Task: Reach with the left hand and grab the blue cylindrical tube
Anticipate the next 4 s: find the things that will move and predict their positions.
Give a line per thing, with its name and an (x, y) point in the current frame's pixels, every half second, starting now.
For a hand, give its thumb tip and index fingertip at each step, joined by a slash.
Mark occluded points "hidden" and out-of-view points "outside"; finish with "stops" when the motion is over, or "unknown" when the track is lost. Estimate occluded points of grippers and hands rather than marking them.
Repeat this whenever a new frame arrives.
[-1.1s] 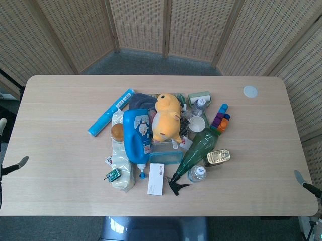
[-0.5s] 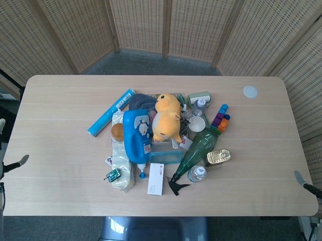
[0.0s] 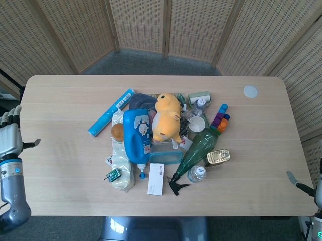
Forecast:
blue cylindrical tube: (111, 112) (111, 112) (111, 112) (111, 112) (111, 112) (111, 112) (112, 113) (112, 111) (108, 106)
left robot hand: (40, 140)/(20, 106) (72, 129)/(60, 97) (92, 131)/(81, 100) (99, 133)/(88, 103) (102, 133)/(93, 105) (103, 134)/(95, 109) (102, 135)/(96, 116) (102, 131)/(97, 117) (103, 120)/(98, 107)
right robot hand: (288, 172)/(321, 140) (286, 172)/(318, 140) (284, 173)/(313, 141) (283, 174)/(312, 141) (284, 174)/(313, 141) (284, 175)/(314, 142) (284, 175)/(314, 142) (284, 176)/(314, 143) (282, 177)/(311, 143)

